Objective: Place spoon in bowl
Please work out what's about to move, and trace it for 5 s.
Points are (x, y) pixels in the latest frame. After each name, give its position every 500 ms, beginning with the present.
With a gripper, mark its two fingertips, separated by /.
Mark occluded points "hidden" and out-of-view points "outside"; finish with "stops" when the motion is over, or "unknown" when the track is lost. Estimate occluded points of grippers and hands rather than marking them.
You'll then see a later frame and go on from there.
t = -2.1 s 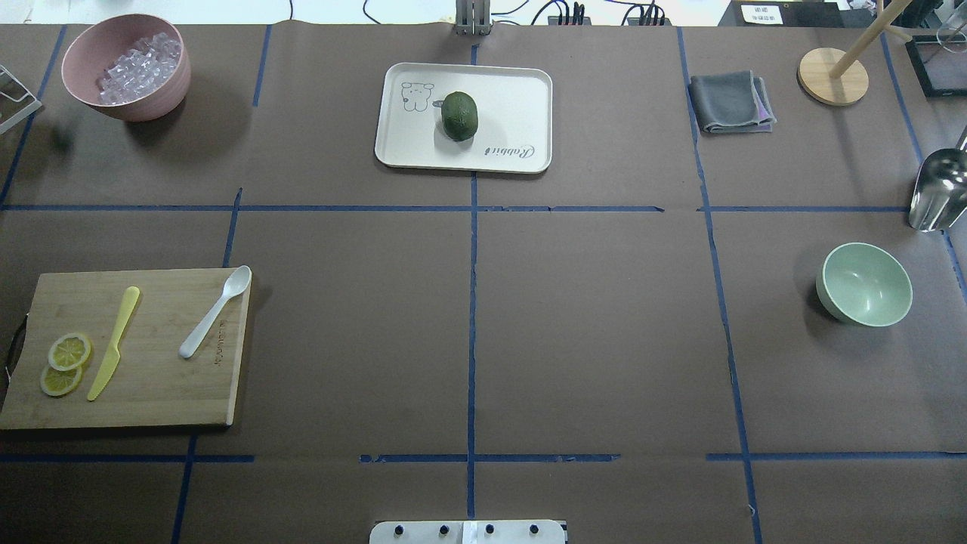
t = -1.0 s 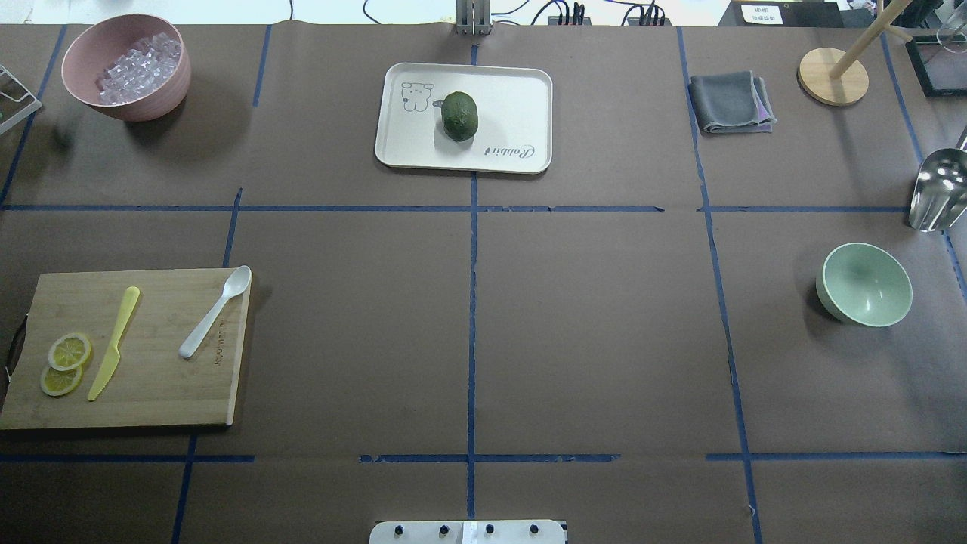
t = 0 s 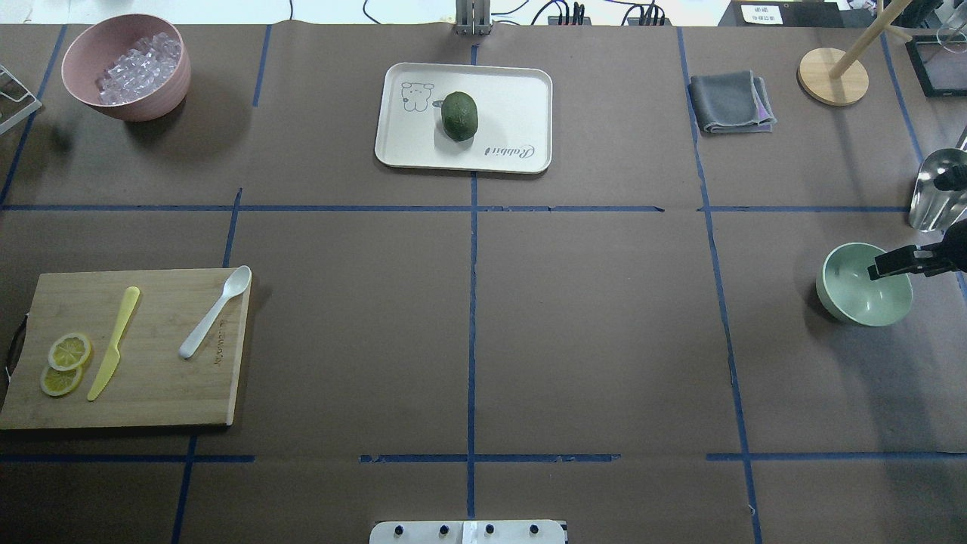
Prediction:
light green bowl: (864, 284) (862, 284) (850, 279) (783, 258) (657, 224) (546, 243) (476, 274) (462, 281) stops
robot's right gripper: (871, 274)/(922, 270) (884, 287)/(909, 285) (893, 285)/(896, 285) (840, 254)/(842, 254) (693, 236)/(696, 237) (566, 264)/(568, 265) (506, 292)/(509, 293) (499, 296)/(504, 298) (501, 250)/(543, 263) (649, 180)/(712, 181) (884, 174)/(943, 157)

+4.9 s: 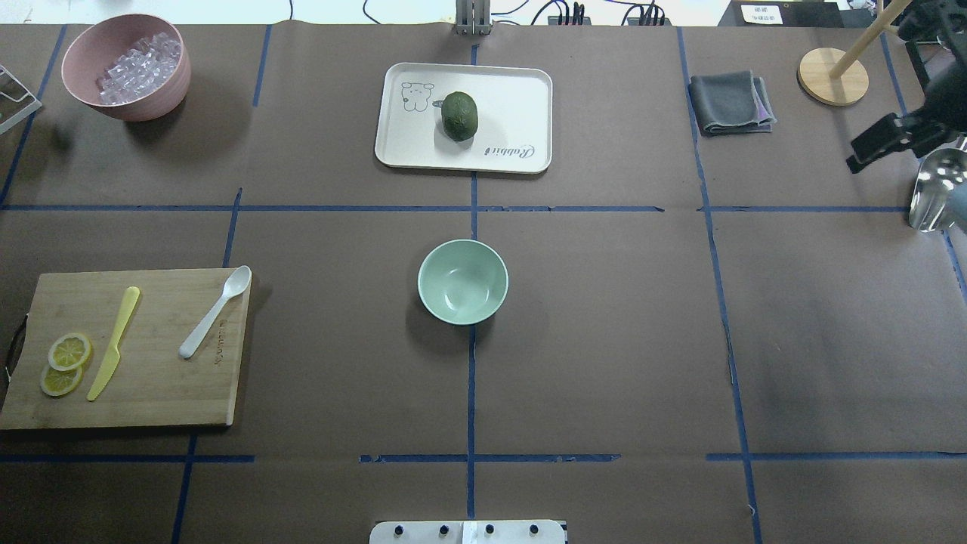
robot's left gripper: outside outside outside (103, 239)/(148, 269) (160, 272)/(206, 299) (180, 294)/(224, 321) (187, 299)/(230, 327) (190, 301)/(232, 328) (193, 302)/(232, 327) (210, 313)/(220, 320) (212, 312)/(220, 317)
robot's right gripper: (852, 168)/(911, 154) outside outside outside outside stops

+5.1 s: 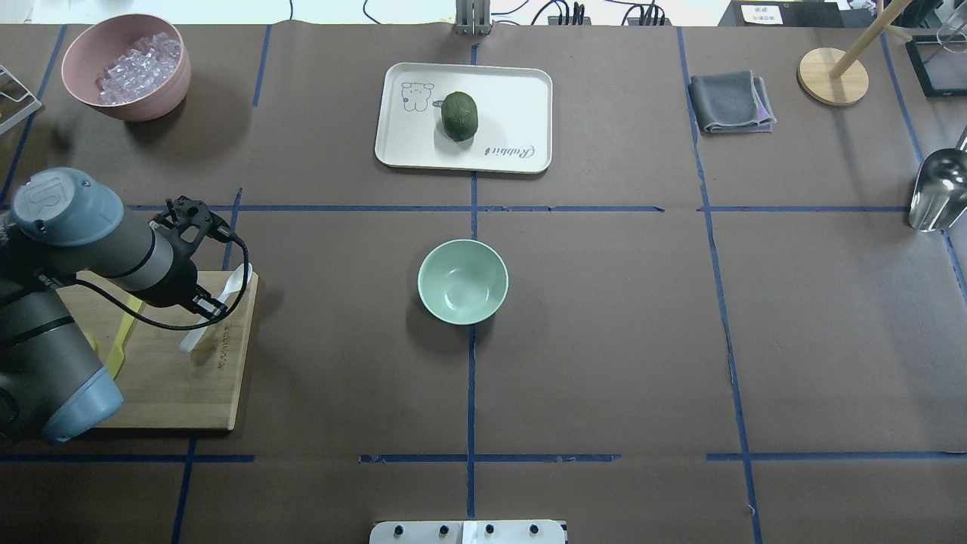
white plastic spoon: (218, 307) (250, 285) (289, 269) (343, 266) (418, 285) (457, 299) stops
robot's left gripper: (213, 311)/(221, 316) (245, 291)/(253, 296) (283, 275)/(293, 278) (332, 267)/(342, 270) (423, 284)/(434, 286) (452, 300)/(463, 302) (434, 295)/(484, 307) (370, 256)/(426, 274) (202, 185)/(255, 207) (28, 161)/(85, 173) outside

